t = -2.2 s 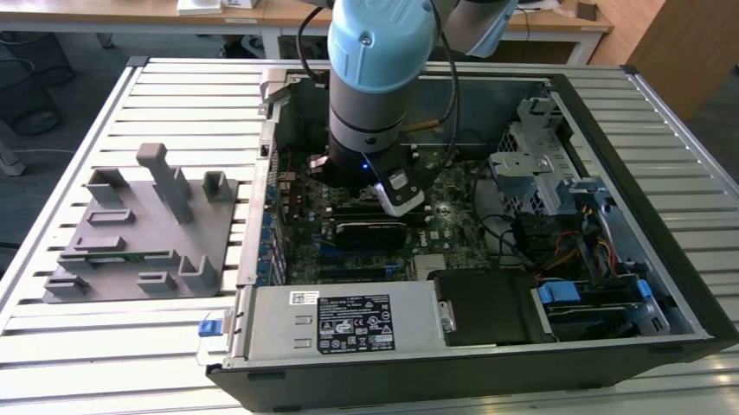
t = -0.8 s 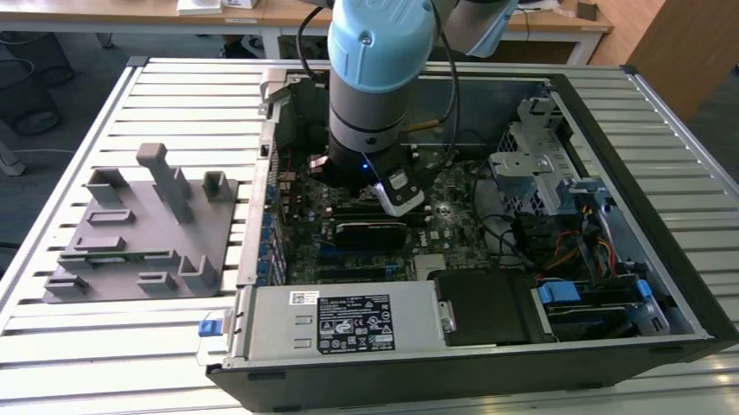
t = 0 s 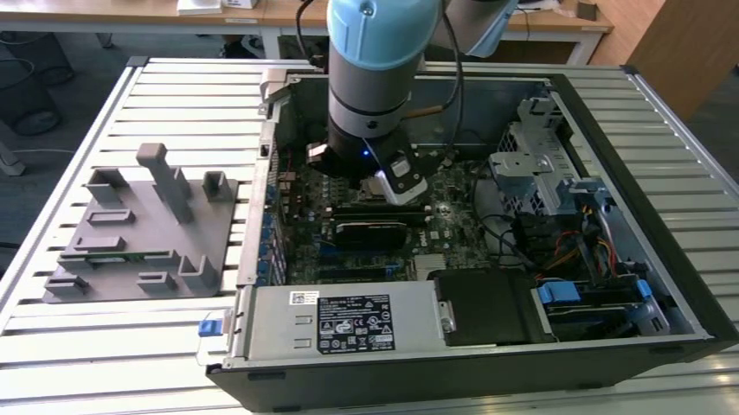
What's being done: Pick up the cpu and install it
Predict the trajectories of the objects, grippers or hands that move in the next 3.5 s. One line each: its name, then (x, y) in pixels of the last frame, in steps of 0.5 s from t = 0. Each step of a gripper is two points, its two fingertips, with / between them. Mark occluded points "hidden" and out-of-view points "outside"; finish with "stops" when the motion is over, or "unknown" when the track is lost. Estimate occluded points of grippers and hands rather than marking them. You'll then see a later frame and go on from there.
silver cpu chip: (382, 183) (382, 183) (382, 183) (382, 183) (382, 183) (182, 215) (102, 227) (102, 227)
metal socket lever: (380, 201) (380, 201) (380, 201) (380, 201) (380, 201) (413, 189) (426, 184) (426, 184)
metal socket load plate: (382, 184) (382, 184) (382, 184) (382, 184) (382, 184) (411, 175) (423, 171) (423, 171)
gripper: (353, 188)/(353, 188) (352, 186)/(352, 186) (348, 174)/(348, 174) (343, 145)/(342, 145) (341, 122)/(340, 122) (340, 117)/(340, 117) stops

